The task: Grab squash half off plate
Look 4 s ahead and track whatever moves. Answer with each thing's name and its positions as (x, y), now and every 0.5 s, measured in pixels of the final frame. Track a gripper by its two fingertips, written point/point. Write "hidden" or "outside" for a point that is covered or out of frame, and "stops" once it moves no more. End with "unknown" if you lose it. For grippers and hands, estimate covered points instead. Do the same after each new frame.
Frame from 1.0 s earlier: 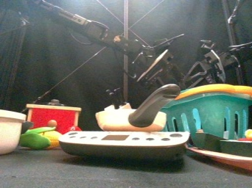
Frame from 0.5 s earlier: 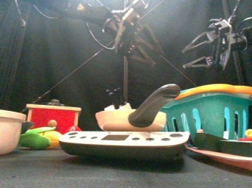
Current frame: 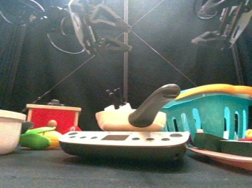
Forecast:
left gripper: (130, 29)/(131, 48) (108, 47)/(111, 66) (95, 53)/(99, 71) (84, 58)/(90, 76) (83, 61)/(89, 79) stops

